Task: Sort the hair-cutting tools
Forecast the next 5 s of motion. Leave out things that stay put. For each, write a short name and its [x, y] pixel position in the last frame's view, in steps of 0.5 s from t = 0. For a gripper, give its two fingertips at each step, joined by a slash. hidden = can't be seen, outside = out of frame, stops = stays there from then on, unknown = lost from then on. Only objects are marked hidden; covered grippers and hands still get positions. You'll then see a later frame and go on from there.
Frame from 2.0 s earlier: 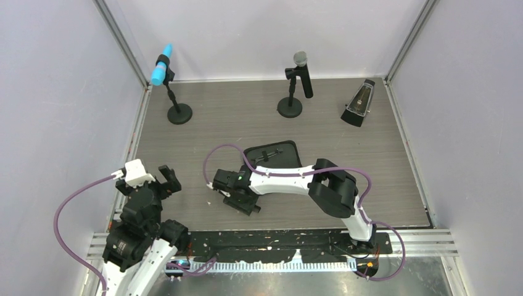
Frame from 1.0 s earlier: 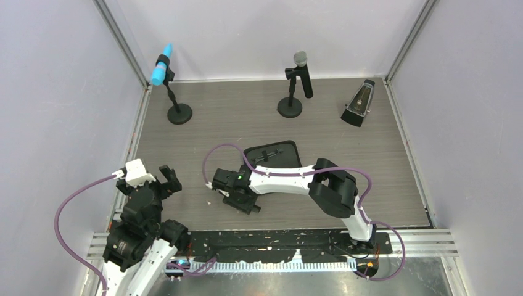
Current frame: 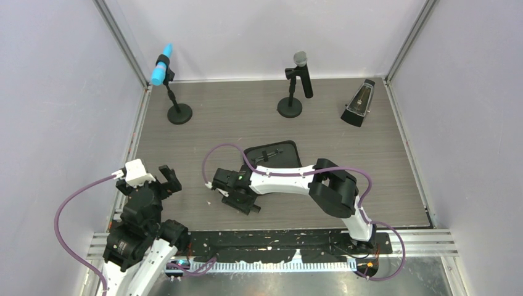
black comb: [241, 204] [241, 204] [241, 204] [241, 204] [241, 204] [241, 204] [241, 204] [241, 204] [237, 199] [232, 190] [230, 187]
robot's left gripper: [144, 177]/[172, 168] [144, 177]/[172, 168] [144, 177]/[172, 168] [145, 177]/[172, 168] [151, 177]/[178, 169] [186, 190]/[209, 180] [212, 203]/[229, 194] [223, 202]/[235, 195] [228, 186]/[232, 185] [216, 174]/[230, 169] [222, 187]/[232, 182]
robot's right gripper: [247, 212]/[251, 203] [248, 211]/[252, 203] [248, 211]/[252, 203] [248, 209]/[249, 206] [251, 207]/[251, 206] [269, 177]/[278, 170] [292, 158]/[314, 154] [300, 158]/[323, 155] stops

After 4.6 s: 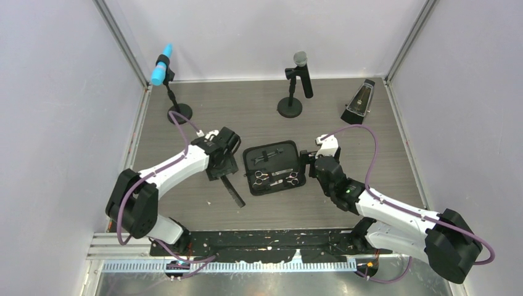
robot's left gripper: [218, 177]/[231, 172] [223, 187]/[232, 182] [224, 190]/[232, 185] stops

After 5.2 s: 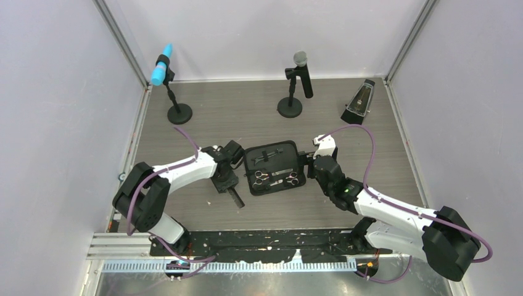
black comb: [230, 187] [231, 187] [233, 187] [237, 185] [239, 185] [236, 189] [232, 192] [234, 192] [235, 191] [241, 192] [244, 194]
robot's left gripper: [225, 190]/[232, 186] [227, 189]/[233, 185] [229, 188]/[235, 185] [232, 187]/[239, 184] [235, 186]/[244, 183] [240, 184]/[243, 183] [233, 191]/[234, 190] [225, 196]/[238, 190] [233, 194]/[239, 192] [241, 194]/[246, 191] [245, 194]/[247, 193]
robot's right gripper: [298, 160]/[320, 157] [298, 160]/[320, 157] [298, 160]/[320, 157] [298, 160]/[320, 157] [298, 160]/[319, 157] [298, 160]/[319, 157] [290, 166]/[306, 160] [275, 180]/[290, 172] [269, 190]/[284, 182] [260, 197]/[274, 191] [253, 203]/[266, 198]

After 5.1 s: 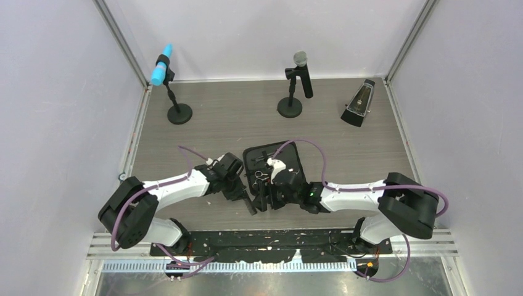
black comb: [244, 195] [244, 195] [243, 195] [242, 195] [252, 195] [255, 195] [255, 195] stops
open black case with scissors: [275, 168] [275, 168] [275, 168] [275, 168] [276, 167] [276, 167] [285, 167] [300, 168] stops
robot's left gripper: [245, 195]/[247, 194] [235, 195]/[244, 189] [233, 195]/[246, 189] [237, 197]/[246, 193] [246, 197]/[251, 195] [251, 197]/[254, 194] [254, 195]/[256, 193] [256, 195]/[258, 192] [248, 195]/[252, 190] [231, 194]/[251, 192] [237, 199]/[256, 199]
robot's right gripper: [253, 205]/[266, 201] [250, 206]/[262, 201] [255, 203]/[267, 198] [256, 205]/[269, 200] [249, 210]/[261, 206] [247, 210]/[259, 206] [249, 209]/[255, 207] [250, 205]/[254, 204] [258, 198]/[266, 198] [270, 187]/[278, 188] [260, 173]/[268, 174]

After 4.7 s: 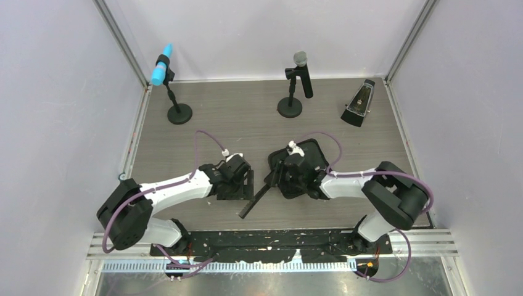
black comb: [257, 200] [256, 200] [254, 199] [257, 196] [261, 192] [266, 183] [270, 176] [260, 181] [249, 187] stops
robot's left gripper: [231, 197]/[252, 197] [240, 199]/[256, 200] [246, 200]/[256, 201] [247, 200]/[252, 198] [260, 195]/[262, 193] [248, 191]/[263, 184] [254, 187]/[272, 189] [259, 192]/[265, 192] [248, 203]/[253, 203] [251, 205]/[256, 204] [252, 205]/[256, 204]
robot's right gripper: [266, 181]/[274, 182] [264, 173]/[272, 173] [276, 185]/[285, 186] [269, 195]/[277, 196] [259, 199]/[267, 199] [266, 191]/[275, 191] [299, 181]/[310, 182] [302, 181]/[315, 182] [278, 184]/[289, 184] [257, 186]/[267, 187] [249, 185]/[257, 187]

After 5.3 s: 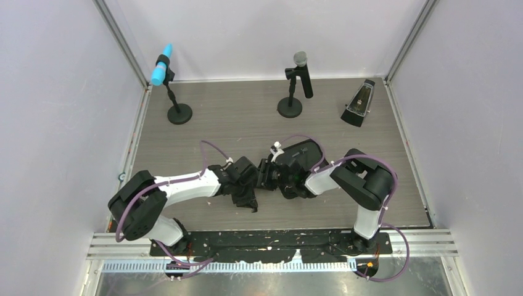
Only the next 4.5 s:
black comb: [251, 189] [251, 189] [264, 182] [314, 157] [316, 165] [312, 167] [302, 169] [286, 177] [283, 184] [281, 188]
open black case with scissors: [300, 168] [300, 168] [300, 168] [300, 168] [299, 169] [295, 170] [281, 179] [279, 188] stops
robot's left gripper: [252, 206]/[256, 205] [252, 206]/[256, 205] [235, 193]/[256, 190] [246, 154]/[266, 152] [267, 144]/[280, 145] [267, 167]/[270, 167] [251, 192]/[251, 191] [249, 204]/[254, 200] [230, 196]/[243, 187] [230, 184]/[247, 179]
robot's right gripper: [245, 183]/[252, 185] [246, 186]/[248, 187] [261, 178]/[262, 178] [312, 155]/[313, 156] [316, 163]/[317, 163] [315, 165]/[316, 165] [301, 167]/[302, 167] [284, 171]/[285, 172] [281, 179]/[282, 180] [283, 181]/[285, 183]

